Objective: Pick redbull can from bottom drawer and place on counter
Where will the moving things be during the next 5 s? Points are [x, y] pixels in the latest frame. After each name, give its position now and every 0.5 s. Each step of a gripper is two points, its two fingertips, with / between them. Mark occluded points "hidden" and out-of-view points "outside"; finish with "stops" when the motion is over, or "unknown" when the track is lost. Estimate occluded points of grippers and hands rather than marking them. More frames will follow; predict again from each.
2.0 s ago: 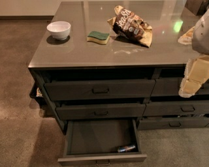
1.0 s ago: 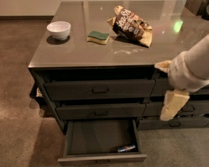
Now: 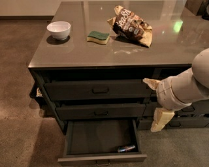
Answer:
robot gripper: [143, 80]/[153, 131] [140, 85]/[153, 130] [140, 96]/[157, 133] [139, 104]/[157, 136] [136, 107]/[155, 137] [132, 110]/[151, 138] [123, 116]/[143, 142] [121, 120]/[140, 145] [118, 122]/[136, 145] [119, 126]/[132, 143] [120, 129]/[130, 143]

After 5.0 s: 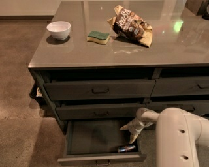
blue and silver Red Bull can: [126, 149] [126, 149] [126, 149] [126, 149] [126, 149] [124, 148] [122, 147] [122, 146] [124, 146] [131, 142] [137, 137]
robot gripper: [120, 129]/[130, 143] [121, 131]/[132, 145] [122, 133]/[132, 147] [122, 135]/[131, 149] [122, 136]/[132, 150] [121, 138]/[130, 150] [121, 140]/[126, 148] [122, 140]/[127, 148] [124, 139]/[130, 147] [130, 134]/[136, 143] [136, 129]/[143, 138]

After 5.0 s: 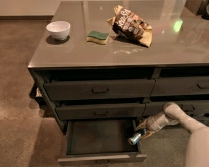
blue and silver Red Bull can: [137, 137] [146, 131] [156, 124] [167, 115] [177, 107] [177, 104] [177, 101] [176, 90] [175, 73] [150, 64] [140, 61]
robot gripper: [136, 129]/[143, 138] [145, 123]/[152, 132] [153, 116]/[161, 127] [164, 107]/[173, 118] [174, 98]/[184, 111] [174, 96]/[184, 108] [174, 93]/[184, 105] [174, 80]/[183, 95] [175, 62]/[183, 79] [151, 54]/[157, 71] [142, 52]/[147, 68]

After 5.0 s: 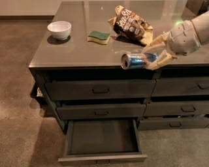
blue and silver Red Bull can: [140, 61] [139, 59] [136, 54] [126, 46] [118, 44] [111, 42] [106, 41] [103, 45] [103, 48] [103, 47] [102, 49]
robot gripper: [142, 52]/[147, 68] [142, 50]/[146, 67] [141, 46]/[144, 63] [132, 41]/[131, 55] [124, 39]/[121, 51] [117, 38]/[114, 49] [111, 37]/[108, 48] [108, 39]/[106, 51] [106, 41]/[105, 53] [107, 40]/[105, 52] [109, 37]/[107, 57]

